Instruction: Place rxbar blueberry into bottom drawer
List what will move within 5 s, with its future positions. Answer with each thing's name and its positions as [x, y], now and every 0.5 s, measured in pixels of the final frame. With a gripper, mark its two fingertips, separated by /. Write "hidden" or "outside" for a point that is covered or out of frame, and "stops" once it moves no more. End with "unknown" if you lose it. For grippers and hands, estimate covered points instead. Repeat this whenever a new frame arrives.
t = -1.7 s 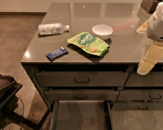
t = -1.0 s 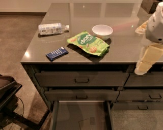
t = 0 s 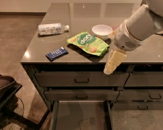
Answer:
robot gripper with yellow fingers: [107, 72]/[109, 36] [91, 72]/[91, 37] [80, 70]/[78, 36] [75, 69]/[72, 35] [74, 67]/[71, 34] [71, 63]/[67, 31] [68, 58]/[63, 28] [65, 55]/[60, 28] [64, 55]/[58, 29] [62, 55]/[57, 30] [60, 58]/[55, 33]

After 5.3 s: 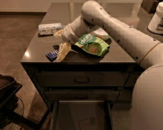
blue rxbar snack bar: [57, 54] [57, 54] [57, 54] [57, 54] [57, 54] [57, 54] [57, 54] [56, 54] [56, 54] [54, 57] [48, 57]
robot gripper with yellow fingers: [59, 60]/[54, 35] [58, 61]/[54, 38] [58, 61]/[54, 40] [57, 64]/[55, 40] [56, 64]/[55, 42] [55, 63]/[54, 45] [55, 63]/[52, 49] [53, 60]/[52, 50] [53, 59]/[52, 51] [51, 62]/[50, 52] [43, 62]/[44, 50]

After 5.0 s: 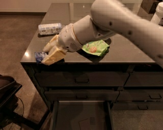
blue rxbar snack bar: [48, 57] [44, 62] [39, 67] [44, 82] [54, 97] [63, 104] [67, 104] [78, 109] [84, 110] [89, 112] [93, 116]
robot gripper with yellow fingers: [43, 62]/[44, 50] [37, 67]/[41, 54] [32, 72]/[38, 57] [36, 88]/[43, 73] [46, 103]/[53, 88] [54, 110]/[61, 97] [60, 109]/[66, 97] [72, 112]/[77, 102] [78, 113]/[83, 103] [83, 114]/[88, 106] [88, 115]/[93, 110]

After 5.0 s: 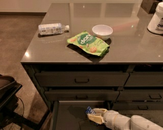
blue rxbar snack bar: [93, 116] [90, 117] [88, 119] [86, 121] [87, 121] [88, 121] [89, 121] [89, 121] [89, 122] [88, 121] [87, 121]
robot gripper with yellow fingers: [88, 115]/[93, 110] [85, 116]/[91, 111] [83, 118]/[89, 114] [81, 120]/[87, 117] [82, 120]/[87, 117] [84, 120]/[88, 117] [85, 119]/[88, 117] [85, 120]/[89, 117] [85, 120]/[88, 118] [84, 121]/[88, 117] [83, 121]/[87, 117]

